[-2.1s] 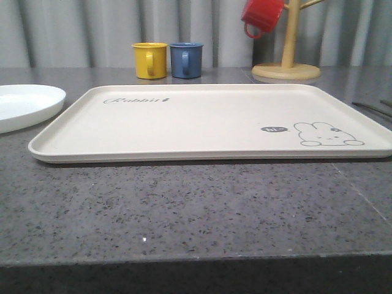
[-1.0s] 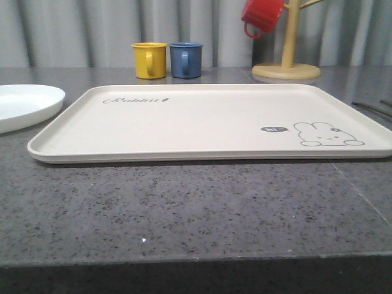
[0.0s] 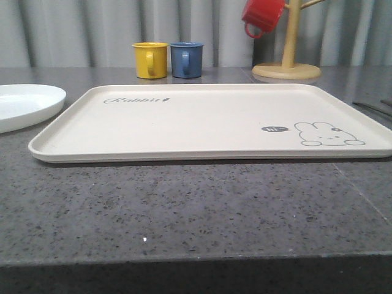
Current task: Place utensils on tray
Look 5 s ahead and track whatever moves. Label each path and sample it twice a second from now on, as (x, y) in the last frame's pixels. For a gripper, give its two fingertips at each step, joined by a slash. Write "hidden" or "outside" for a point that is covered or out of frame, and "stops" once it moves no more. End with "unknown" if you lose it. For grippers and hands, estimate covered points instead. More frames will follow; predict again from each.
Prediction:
white round plate: (12, 108) (12, 108) (12, 108) (12, 108) (14, 105) (16, 99) (47, 96) (127, 95) (157, 115) (158, 119) (158, 119)
robot's left gripper: outside outside outside outside outside outside outside (88, 62)/(89, 61) (101, 97)/(115, 92) (94, 15)/(117, 9) outside

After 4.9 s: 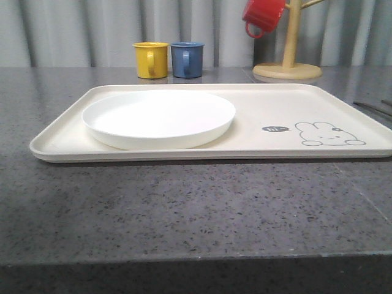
metal fork: (381, 112) (381, 112) (381, 112) (381, 112) (380, 108) (367, 92) (302, 91) (280, 120) stops
robot's right gripper: outside outside outside outside outside outside (297, 83)/(302, 83) (279, 109)/(286, 110) (297, 70)/(325, 71) outside outside

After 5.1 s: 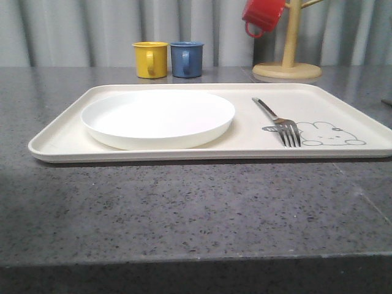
metal chopsticks: (387, 103) (387, 103) (385, 100) (332, 97) (309, 121) stops
metal spoon: hidden hidden hidden hidden hidden hidden hidden hidden hidden (376, 80) (341, 106)
robot's right gripper: outside outside outside (327, 88)/(338, 90) (310, 115)/(332, 120) outside outside outside outside outside (336, 102)/(341, 103)

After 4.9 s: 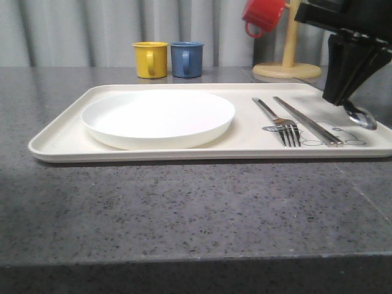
metal spoon: (342, 104) (340, 115) (341, 119) stops
robot's right gripper: (340, 96)/(345, 98) (334, 104)/(354, 108) (332, 47)/(355, 49) outside outside outside outside stops

